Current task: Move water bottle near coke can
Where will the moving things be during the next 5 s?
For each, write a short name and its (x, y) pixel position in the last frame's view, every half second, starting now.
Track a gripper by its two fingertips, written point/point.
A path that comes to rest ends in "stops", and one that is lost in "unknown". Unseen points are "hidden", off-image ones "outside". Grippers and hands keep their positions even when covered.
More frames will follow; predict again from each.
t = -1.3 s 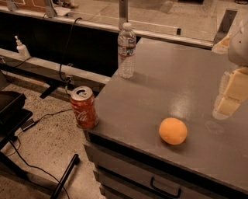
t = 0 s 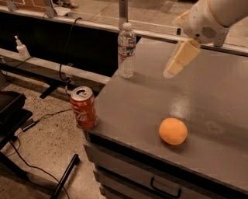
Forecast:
clear plastic water bottle: (127, 52) (127, 52) (127, 52) (127, 52) (125, 52) (124, 54) (129, 56) (132, 66) (129, 75) (125, 81) (123, 84)
robot gripper: (167, 75)/(174, 22) (148, 62)/(160, 16) (135, 54)/(150, 16) (126, 52)/(136, 28) (118, 47)/(126, 33) (118, 48)/(126, 33) (124, 49)/(132, 33) (126, 60)/(133, 42) (122, 70)/(130, 51) (118, 77)/(126, 57) (116, 80)/(125, 60)

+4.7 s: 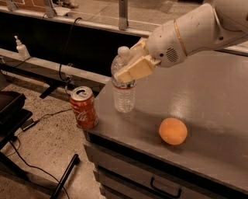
clear plastic water bottle: (124, 82) (123, 85) (119, 88) (114, 91) (111, 92) (111, 92) (110, 92) (115, 92) (112, 91) (117, 91) (116, 92)
robot gripper: (117, 78)/(126, 57) (115, 82)/(124, 61) (111, 85)/(120, 64) (106, 88)/(115, 67) (102, 90)/(111, 69) (102, 90)/(111, 69) (102, 89)/(110, 68) (105, 101)/(109, 60) (108, 107)/(112, 53) (123, 97)/(124, 42) (147, 84)/(146, 26)

